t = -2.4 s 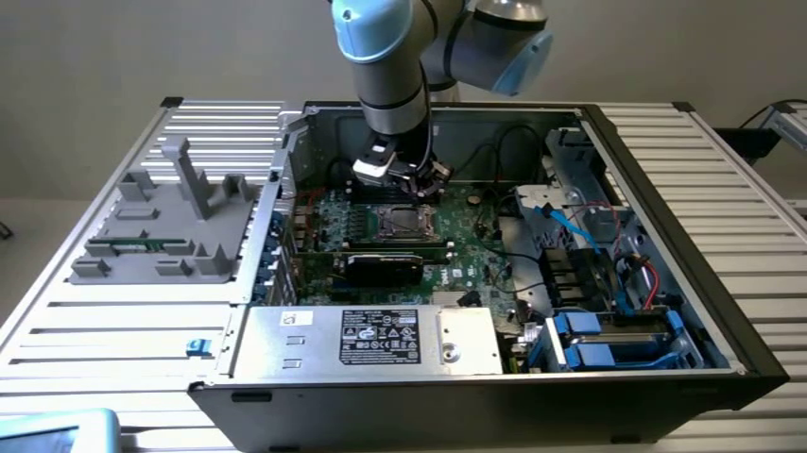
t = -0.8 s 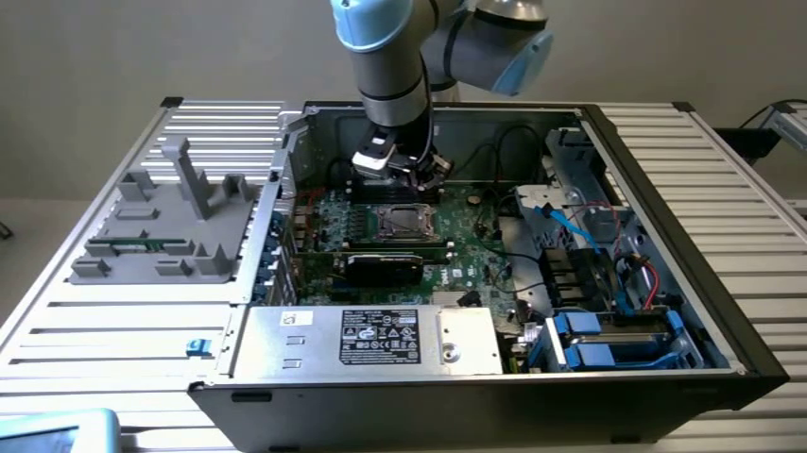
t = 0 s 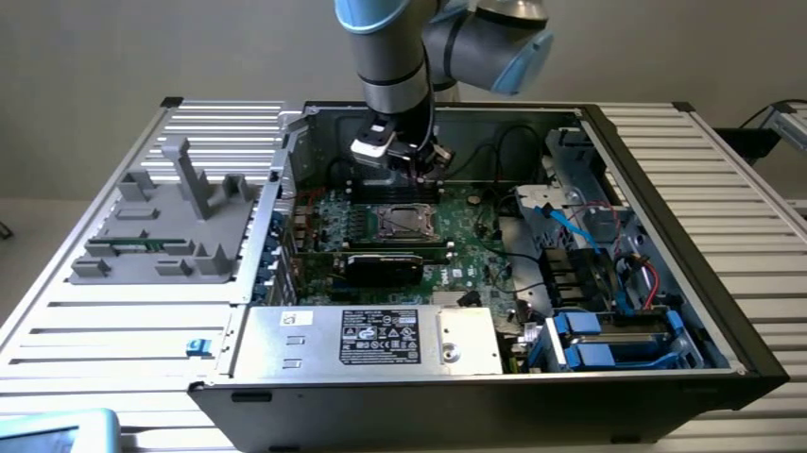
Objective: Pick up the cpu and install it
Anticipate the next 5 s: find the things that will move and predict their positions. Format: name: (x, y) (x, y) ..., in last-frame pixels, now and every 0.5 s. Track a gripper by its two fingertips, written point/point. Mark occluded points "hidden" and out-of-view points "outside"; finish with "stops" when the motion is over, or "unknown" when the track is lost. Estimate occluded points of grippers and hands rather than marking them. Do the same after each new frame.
gripper: (417, 188)/(417, 188) (413, 189)/(414, 190) (408, 192)/(409, 192) (404, 197)/(405, 197) (403, 199)/(403, 200) (403, 197)/(404, 197) (403, 189)/(404, 189) (403, 182)/(404, 183) (403, 177)/(404, 178) stops

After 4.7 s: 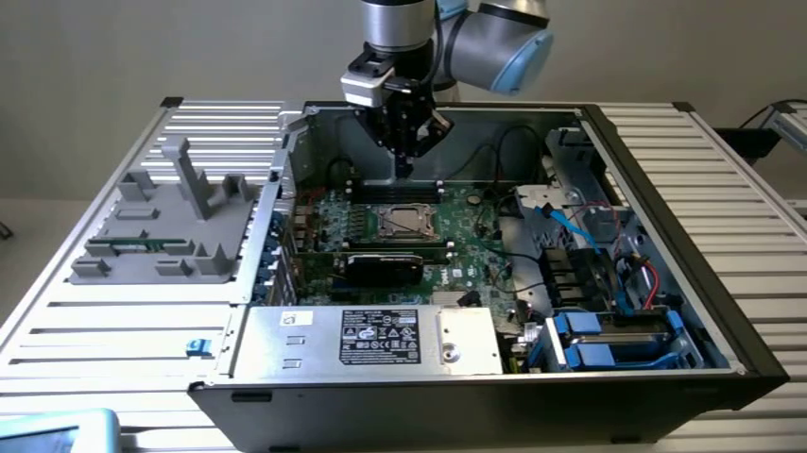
gripper: (404, 175)/(405, 175) (404, 175)/(405, 175) (404, 175)/(405, 175) (403, 175)/(404, 175) (397, 175)/(398, 175) (395, 179)/(396, 179) (393, 182)/(394, 182) stops

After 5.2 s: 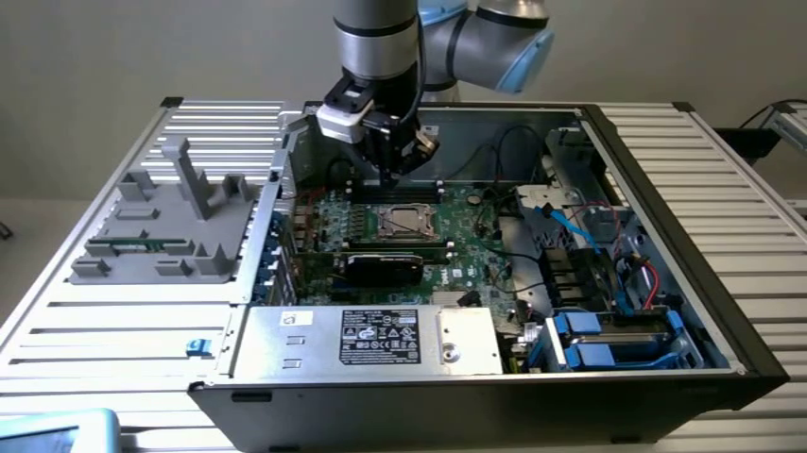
gripper: (389, 187)/(390, 187) (389, 190)/(390, 191) (389, 195)/(390, 195) (389, 199)/(390, 199) (389, 202)/(390, 202) (388, 205)/(389, 205) (388, 210)/(389, 210) (387, 213)/(388, 214) stops

